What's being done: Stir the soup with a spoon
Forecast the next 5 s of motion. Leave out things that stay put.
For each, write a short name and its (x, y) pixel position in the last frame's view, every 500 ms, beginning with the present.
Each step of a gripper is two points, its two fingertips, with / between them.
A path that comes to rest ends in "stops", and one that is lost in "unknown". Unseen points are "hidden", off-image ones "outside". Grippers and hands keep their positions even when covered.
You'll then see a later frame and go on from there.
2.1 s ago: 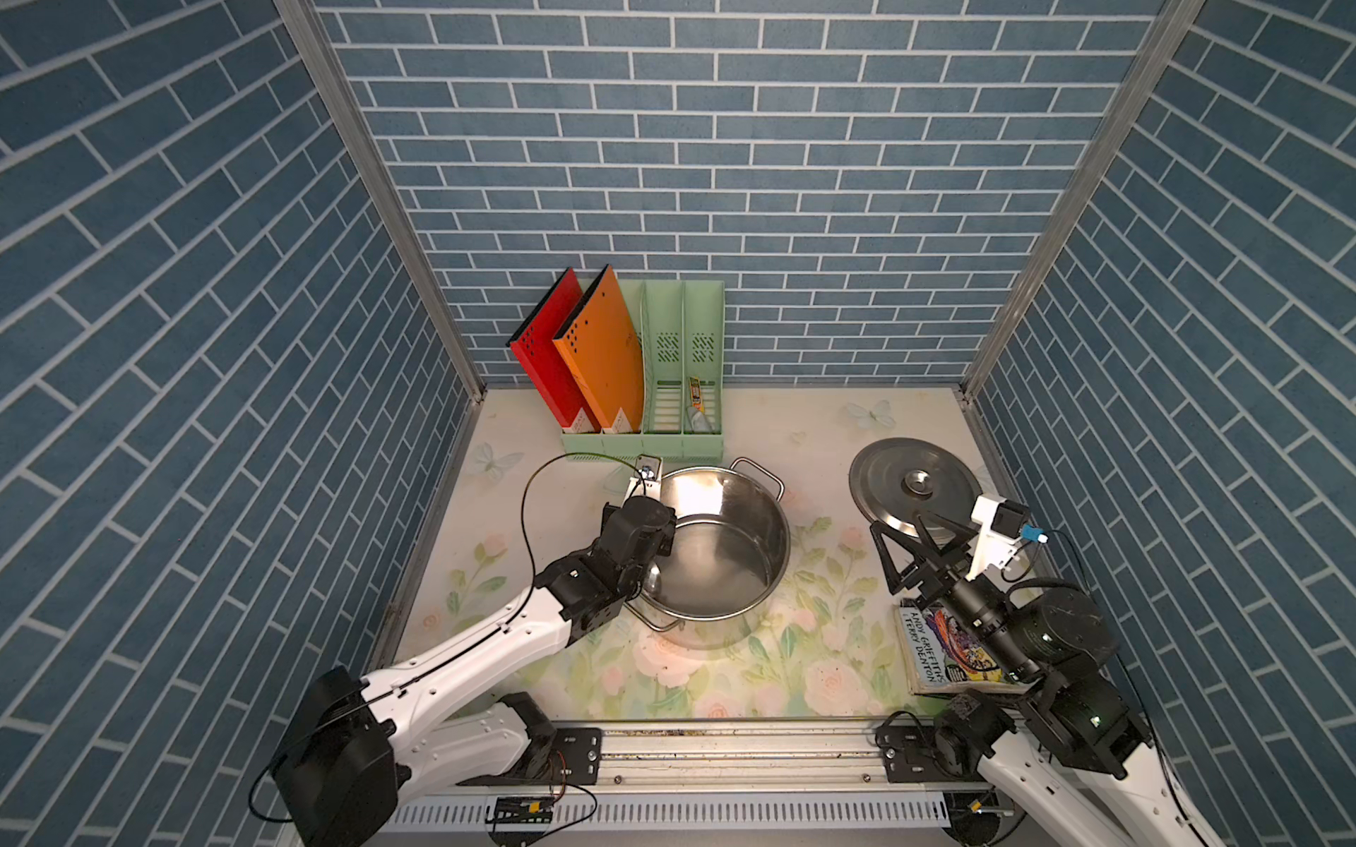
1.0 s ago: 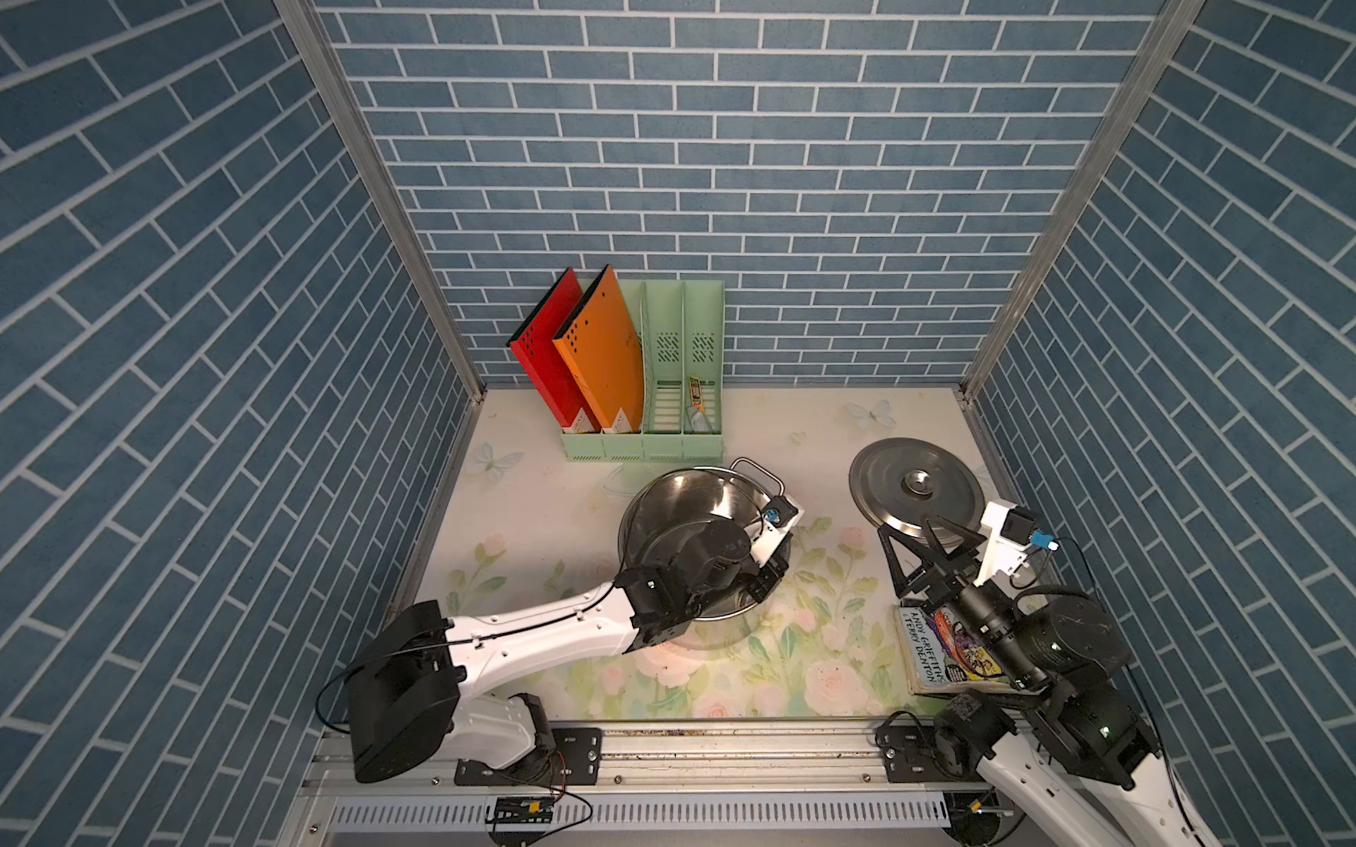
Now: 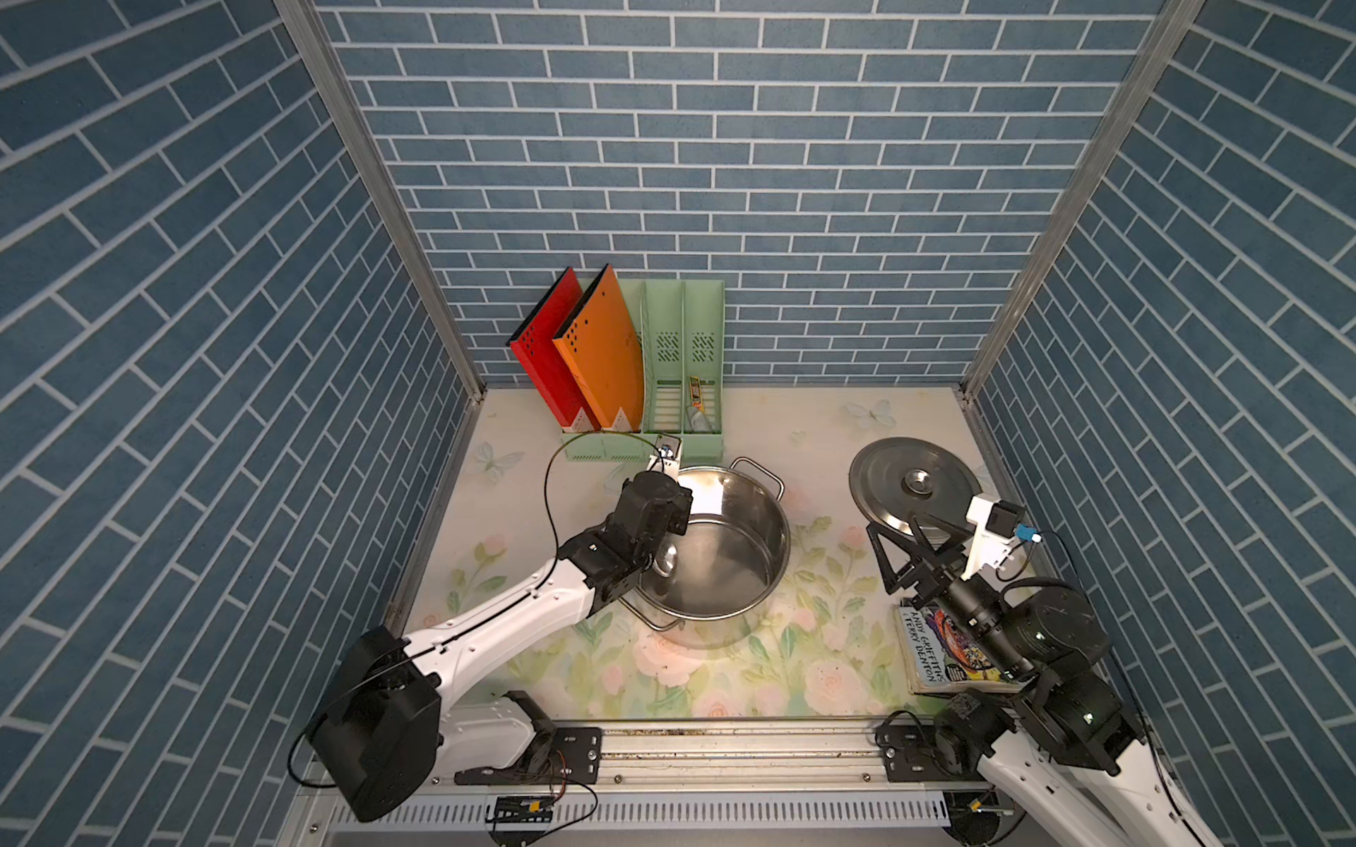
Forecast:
metal ladle: (667, 529) (736, 519) (743, 580) (668, 569) (684, 521) (740, 526) (744, 577) (688, 583) (672, 539) (723, 531) (745, 583)
robot's left gripper: (669, 474)/(672, 475) (754, 468)/(757, 470) (772, 526)/(774, 529) (663, 516)/(666, 517) (679, 470)/(682, 472) (754, 470)/(757, 472) (775, 524)/(778, 526) (685, 526)/(689, 528) (669, 486)/(672, 488) (746, 481)/(749, 482) (767, 542)/(770, 545)

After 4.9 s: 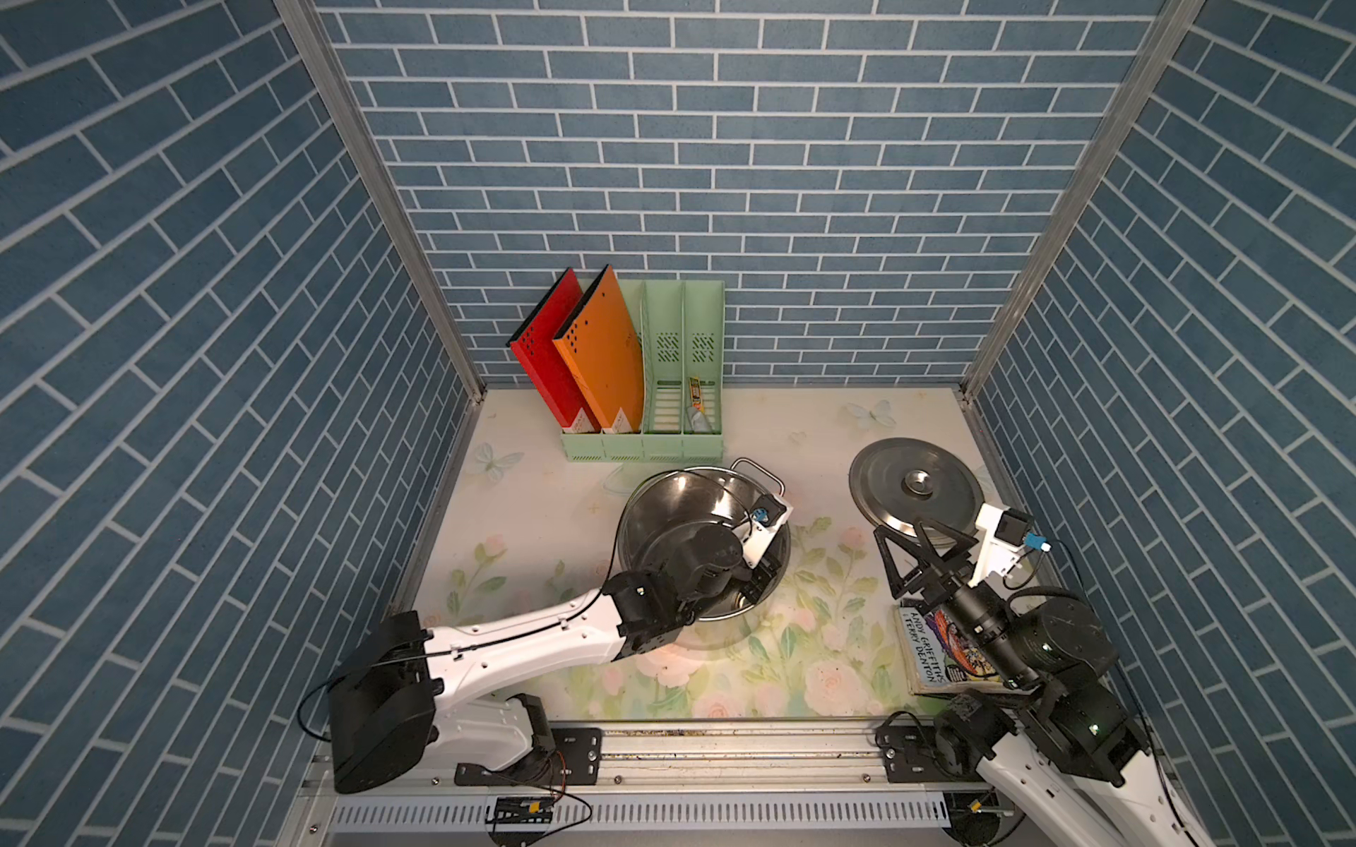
metal ladle: (756, 580) (701, 593) (670, 546) (711, 513) (759, 546) (715, 580) (692, 541) (713, 514) (765, 548) (709, 561) (676, 539)
robot's left gripper: (777, 530)/(780, 533) (712, 542)/(716, 544) (659, 492)/(662, 493) (716, 456)/(719, 458) (785, 497)/(788, 500) (726, 532)/(730, 534) (650, 492)/(654, 493) (713, 445)/(716, 446) (792, 500)/(795, 502) (719, 538)/(722, 540) (658, 491)/(661, 492)

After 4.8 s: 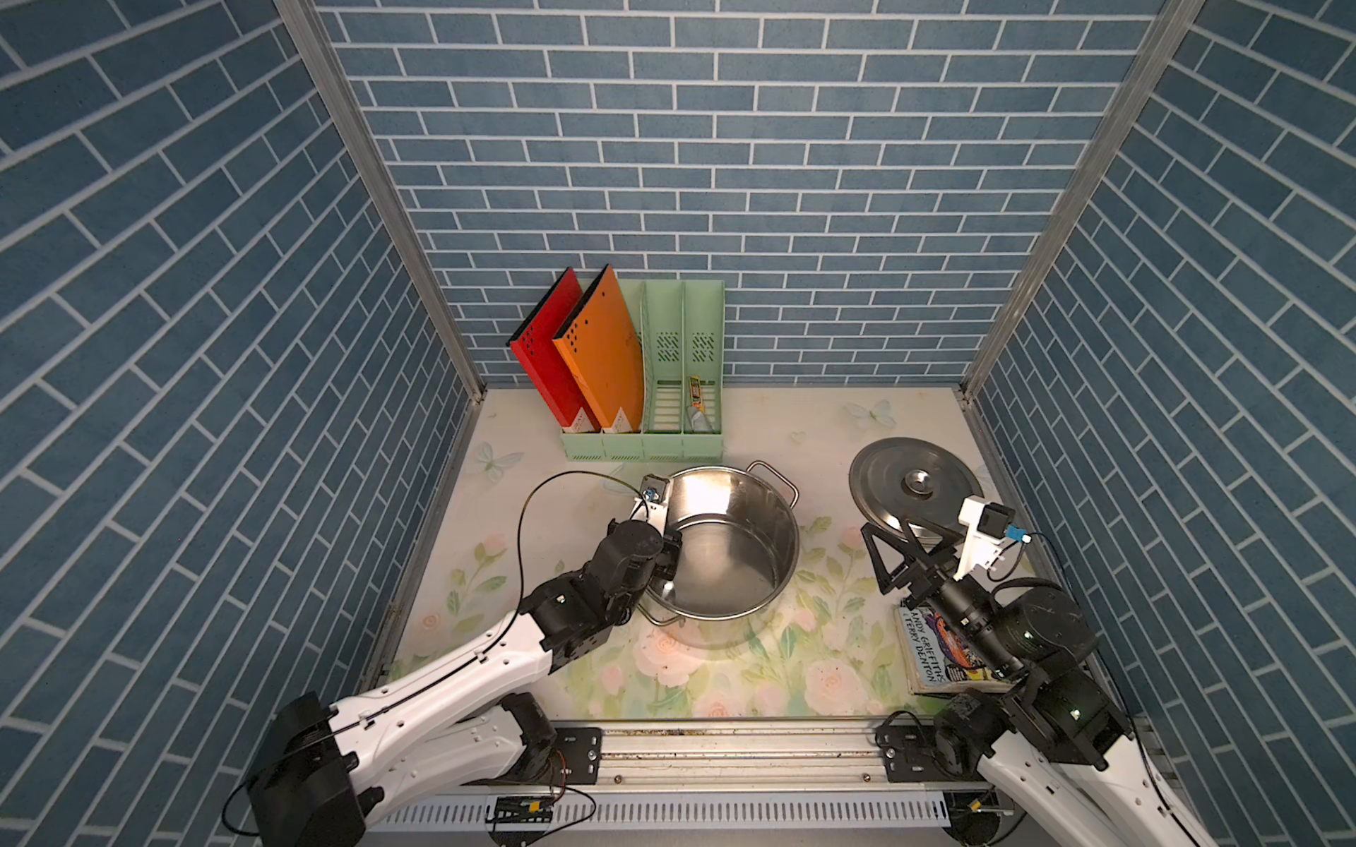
metal ladle: (663, 561) (697, 512) (759, 537) (726, 573) (667, 561) (695, 521) (763, 534) (737, 592) (683, 568) (685, 526) (721, 523)
robot's left gripper: (663, 511)/(666, 513) (698, 456)/(701, 458) (783, 489)/(786, 491) (751, 533)/(754, 536) (662, 509)/(666, 511) (695, 468)/(699, 469) (779, 485)/(782, 487) (765, 544)/(767, 547) (669, 518)/(673, 519) (678, 467)/(682, 468) (748, 464)/(752, 466)

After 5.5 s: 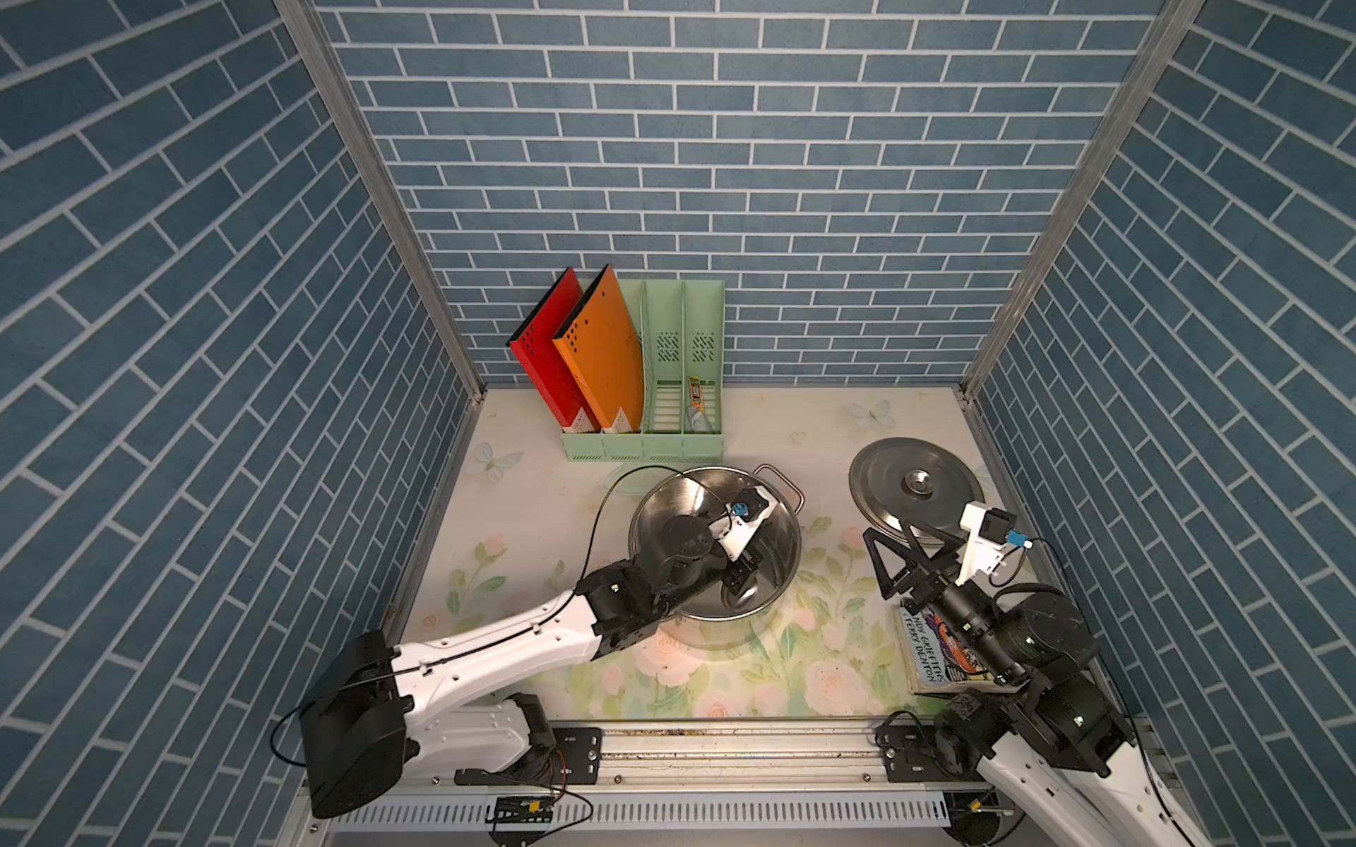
metal ladle: (737, 572) (706, 576) (708, 557) (722, 559) (727, 561) (730, 560) (752, 536) (858, 481) (845, 540) (827, 560) (818, 562)
robot's left gripper: (766, 521)/(769, 524) (739, 543)/(741, 547) (741, 567)/(741, 570) (749, 586)/(748, 588) (756, 587)/(756, 589) (757, 587)/(757, 589) (744, 566)/(754, 601) (656, 440)/(724, 473) (570, 490)/(631, 483) (558, 498)/(619, 487) (553, 500)/(615, 488)
robot's right gripper: (866, 532)/(899, 519) (842, 528)/(875, 515) (784, 504)/(806, 500) (741, 549)/(746, 558) (723, 567)/(724, 572) (722, 566)/(722, 568) (745, 540)/(746, 541) (853, 490)/(854, 490) (841, 560)/(842, 560) (816, 570)/(817, 570) (811, 573)/(811, 574)

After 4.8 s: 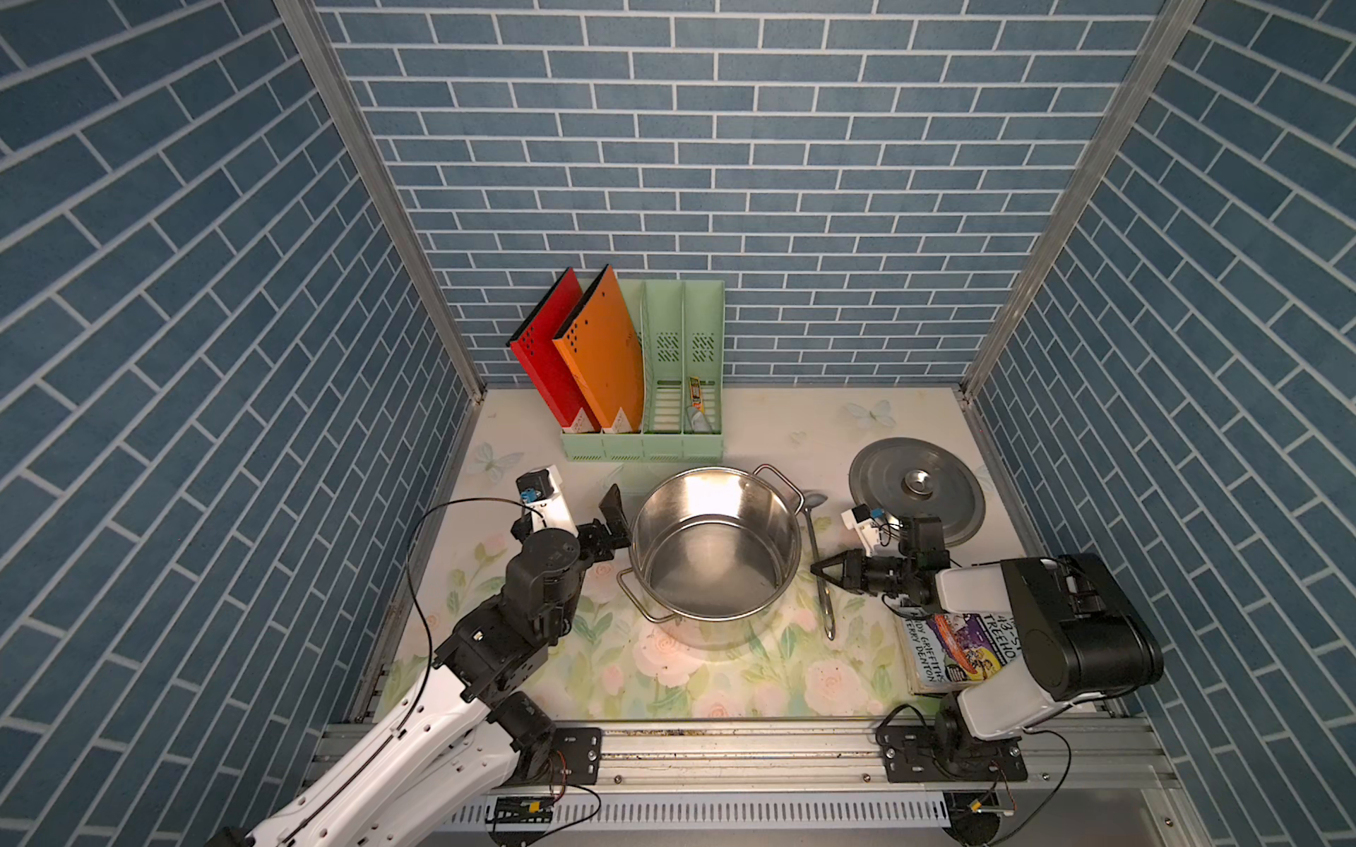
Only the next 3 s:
robot's left gripper: (554, 500)/(616, 488) (552, 500)/(614, 488) (541, 502)/(604, 487) (521, 516)/(584, 496) (503, 536)/(562, 516) (507, 524)/(564, 512) (500, 504)/(555, 488)
robot's right gripper: (811, 569)/(812, 569) (810, 572)/(812, 573) (811, 566)/(819, 568) (835, 539)/(868, 538) (905, 469)/(969, 464) (895, 523)/(955, 521) (887, 508)/(944, 505)

